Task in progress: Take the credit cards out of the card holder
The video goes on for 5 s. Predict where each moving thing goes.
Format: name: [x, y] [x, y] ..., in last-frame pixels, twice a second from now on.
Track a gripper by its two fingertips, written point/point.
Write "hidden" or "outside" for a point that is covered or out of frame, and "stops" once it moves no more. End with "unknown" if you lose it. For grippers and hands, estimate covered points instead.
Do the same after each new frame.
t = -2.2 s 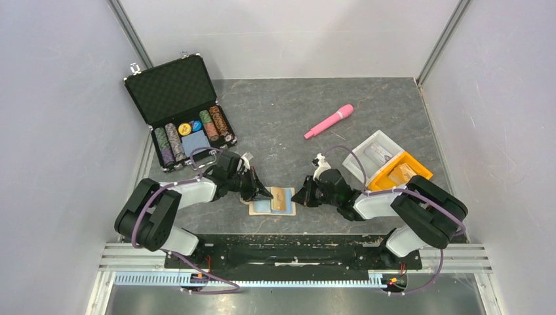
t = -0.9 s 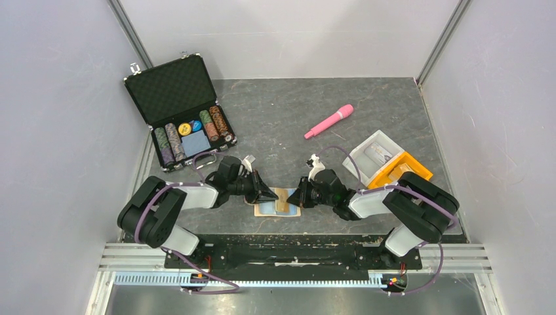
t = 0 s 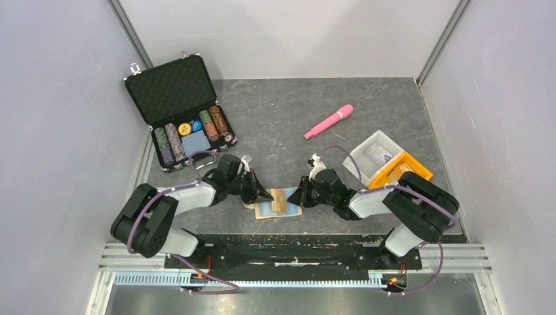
gold credit card: [278, 200] [267, 198] [270, 197] [275, 201] [278, 207] [288, 192] [333, 158] [363, 164] [394, 170] [403, 172] [402, 172]
robot's left gripper: [273, 198]/[273, 198] [262, 196]/[262, 196] [258, 190]/[258, 190] [271, 198]/[271, 198] [274, 201]/[274, 201] [267, 197]/[279, 194] [260, 195]/[274, 195] [260, 197]/[274, 197] stops
robot's right gripper: [289, 199]/[289, 199] [289, 198]/[291, 198] [288, 190]/[294, 187] [281, 191]/[284, 183] [281, 197]/[282, 197] [290, 189]/[290, 189] [345, 152]/[345, 152] [406, 150]/[406, 150] [419, 161]/[419, 161] [415, 173]/[415, 173] [413, 171]/[413, 171]

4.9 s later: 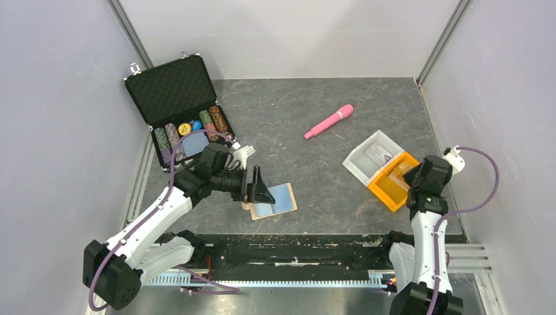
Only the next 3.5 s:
robot's left gripper: [260, 201]/[274, 201] [259, 201]/[274, 201] [258, 201]/[273, 201] [258, 201]/[273, 201] [258, 201]/[273, 201] [258, 200]/[273, 200] [256, 183]/[272, 185] [249, 159]/[267, 161]
robot's right gripper: [413, 171]/[413, 171] [415, 170]/[415, 170] [416, 175]/[416, 175] [415, 177]/[416, 178] [417, 175]/[420, 178] [417, 173]/[421, 178] [382, 158]/[393, 163] [360, 160]/[384, 158]

